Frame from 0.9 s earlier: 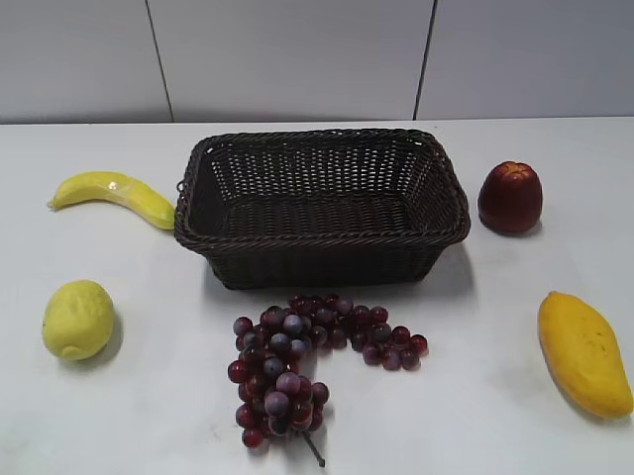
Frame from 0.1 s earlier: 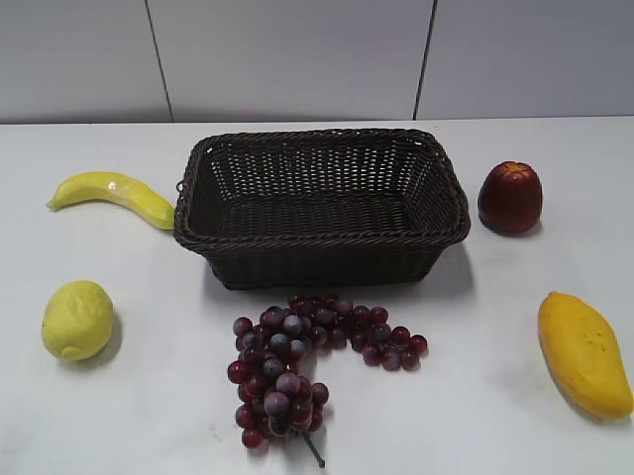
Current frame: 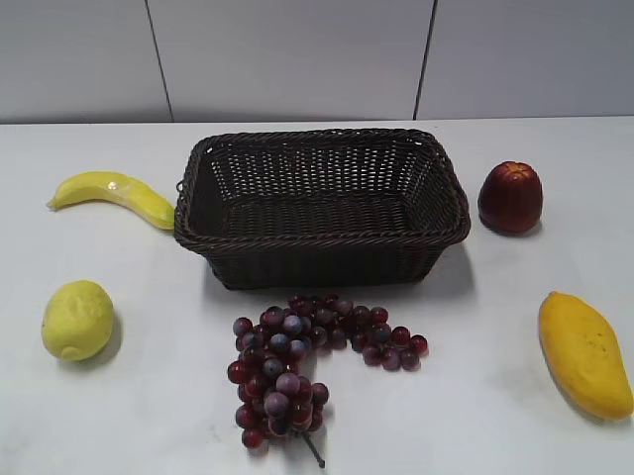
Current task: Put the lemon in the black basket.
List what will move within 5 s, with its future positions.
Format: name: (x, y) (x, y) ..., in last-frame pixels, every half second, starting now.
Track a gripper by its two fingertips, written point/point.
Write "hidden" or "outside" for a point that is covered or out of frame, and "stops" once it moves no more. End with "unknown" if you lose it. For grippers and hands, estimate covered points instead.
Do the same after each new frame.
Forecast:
yellow lemon: (77, 320) (77, 320) (77, 320) (74, 322) (67, 291) (163, 66) (282, 169) (375, 204) (378, 208) (373, 208) (368, 209)
robot's left gripper: outside outside outside/(42, 293) (36, 332)/(97, 326) (43, 308)/(95, 305) (148, 67)/(197, 56) (282, 181)/(327, 181) (279, 136)/(332, 138) (46, 11)/(105, 21) outside outside

